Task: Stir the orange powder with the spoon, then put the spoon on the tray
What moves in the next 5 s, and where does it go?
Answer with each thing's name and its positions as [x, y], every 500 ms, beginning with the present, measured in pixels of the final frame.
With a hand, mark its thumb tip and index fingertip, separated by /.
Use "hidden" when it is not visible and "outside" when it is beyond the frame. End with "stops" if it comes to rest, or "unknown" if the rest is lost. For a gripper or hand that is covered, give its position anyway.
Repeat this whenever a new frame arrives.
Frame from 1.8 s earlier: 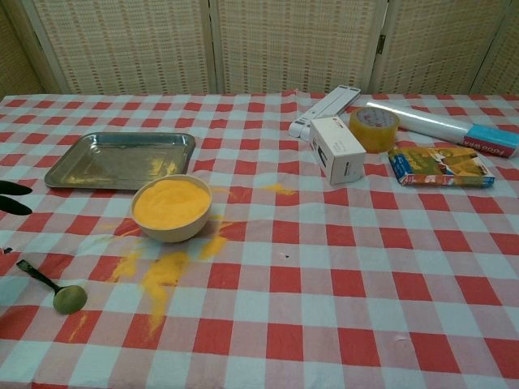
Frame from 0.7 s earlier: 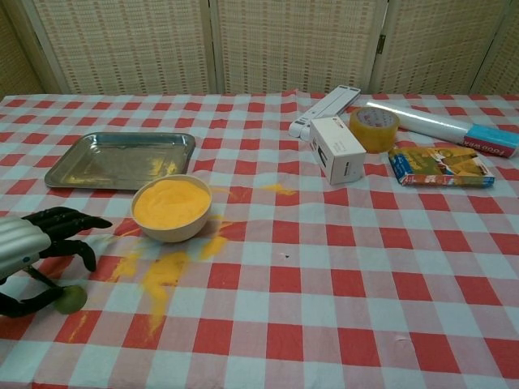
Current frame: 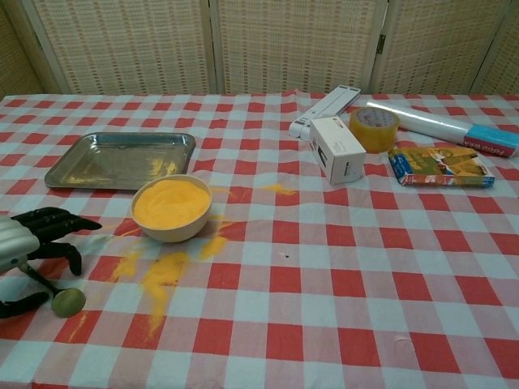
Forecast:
dark green spoon: [54, 290] [56, 290] [56, 277] [82, 236] [132, 198] [158, 196] [160, 193] [159, 193] [155, 196] [153, 199] [152, 200]
five-fingered robot hand: [48, 296]/[77, 274] [53, 296]/[68, 283] [56, 284]/[63, 275] [84, 242]/[90, 234] [135, 204]/[140, 196] [161, 201]/[169, 191] [157, 186]/[167, 177] [136, 183]/[154, 173] [119, 191]/[134, 186] [107, 194]/[124, 179] [97, 197]/[117, 171]

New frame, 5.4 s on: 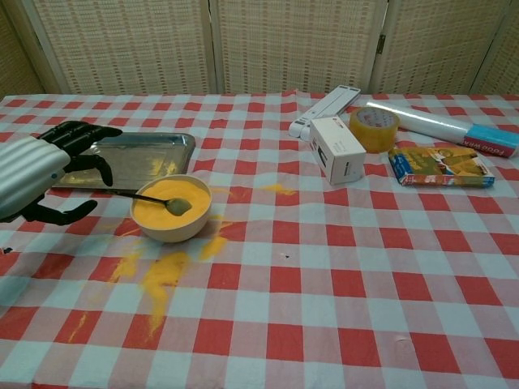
dark green spoon: [152, 200] [152, 200] [152, 200] [152, 200] [152, 199] [152, 199] [152, 198] [150, 200] [146, 201] [141, 189] [143, 180]
five-fingered robot hand: [96, 203]/[109, 185] [104, 200]/[117, 184] [108, 199]/[119, 185] [109, 197]/[118, 187] [110, 195]/[117, 190] [111, 195]/[116, 190] [111, 194]/[116, 189] [112, 194]/[115, 189] [109, 191]/[113, 186] [105, 178]/[107, 173] [106, 168]/[109, 162]

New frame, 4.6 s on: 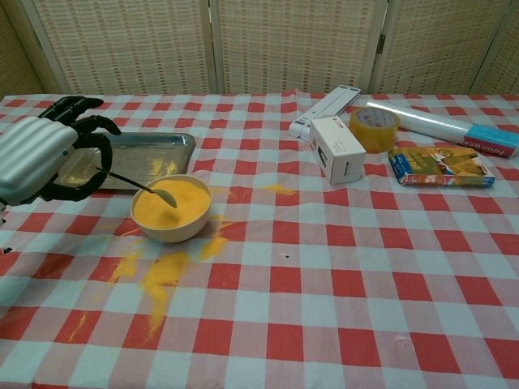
dark green spoon: [140, 186] [144, 179] [145, 177] [143, 184] [144, 186] [147, 176] [147, 181] [141, 178] [136, 183] [140, 189] [148, 182]
five-fingered robot hand: [104, 174]/[106, 169] [107, 166]/[110, 161] [107, 164]/[110, 158] [102, 172]/[106, 167] [104, 169]/[108, 164] [111, 158]/[115, 153] [109, 167]/[113, 162] [100, 163]/[104, 158] [95, 165]/[99, 160] [102, 171]/[106, 166] [110, 166]/[114, 161]

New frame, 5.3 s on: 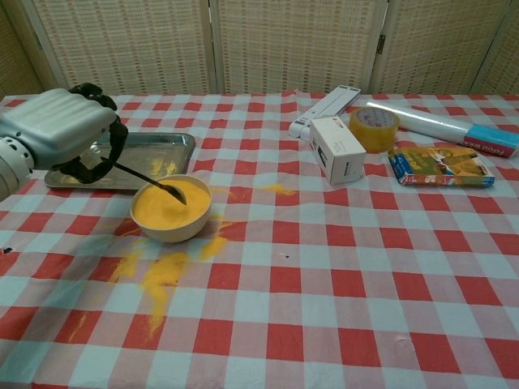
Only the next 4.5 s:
dark green spoon: [148, 180] [138, 196] [151, 187] [161, 171] [159, 179] [148, 187] [137, 171] [132, 145] [117, 145] [127, 168]
five-fingered robot hand: [109, 165]/[113, 160] [98, 183]/[102, 177] [118, 174]/[122, 169] [124, 159]/[129, 155] [122, 165]/[126, 160] [110, 173]/[114, 168] [98, 157]/[102, 152] [94, 138]/[98, 133] [82, 145]/[85, 140] [94, 152]/[87, 129]

